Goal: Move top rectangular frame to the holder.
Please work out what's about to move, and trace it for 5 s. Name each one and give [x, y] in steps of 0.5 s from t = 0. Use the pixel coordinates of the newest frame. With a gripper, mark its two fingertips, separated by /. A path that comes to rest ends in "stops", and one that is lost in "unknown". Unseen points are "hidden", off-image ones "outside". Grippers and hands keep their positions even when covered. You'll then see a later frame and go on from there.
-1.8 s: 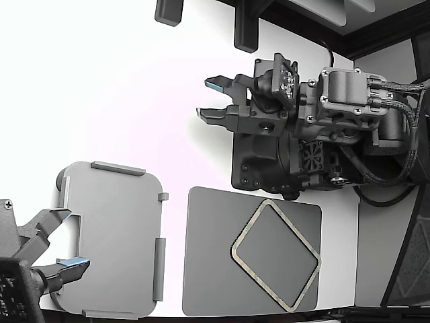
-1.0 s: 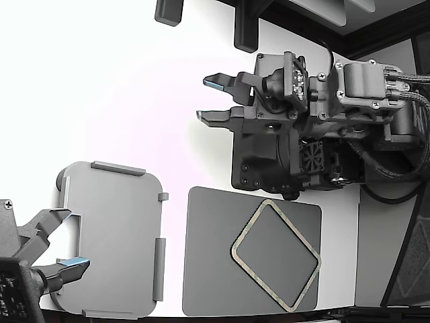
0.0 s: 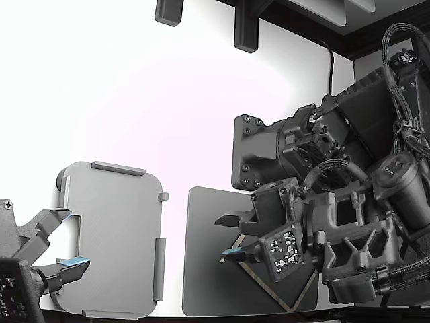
right gripper: [214, 223]/[221, 256] [235, 238]/[243, 266] [247, 233]/[256, 256] [246, 232]/[257, 253] [246, 230]/[258, 249] [245, 230]/[257, 248] [244, 229]/[255, 246] [243, 229]/[254, 245] [243, 230]/[251, 242] [243, 231]/[247, 238] [243, 234]/[247, 240]

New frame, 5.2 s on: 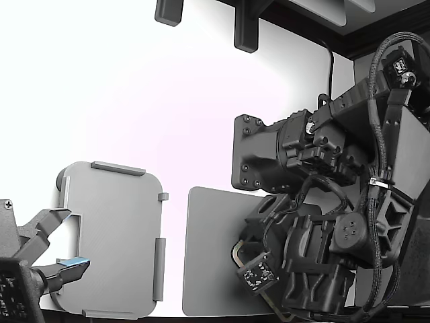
tan rectangular frame: [277, 261] [285, 282] [236, 288] [187, 294] [147, 270] [128, 254] [119, 247] [116, 245] [116, 243] stops
right gripper: [244, 235]/[248, 241] [255, 250]/[259, 256] [213, 236]/[215, 243] [172, 222]/[171, 230] [135, 193]/[134, 201] [116, 175]/[115, 183] [108, 170]/[106, 178] [105, 168]/[103, 176] stops

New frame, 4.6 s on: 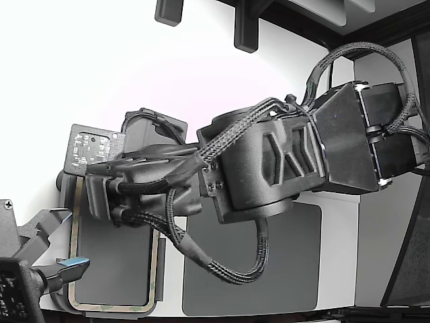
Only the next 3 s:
right gripper: [103, 167]/[102, 175] [103, 164]/[101, 179] [103, 162]/[100, 182] [122, 110]/[110, 140] [155, 66]/[139, 100] [204, 53]/[193, 83] [205, 81]/[198, 111]

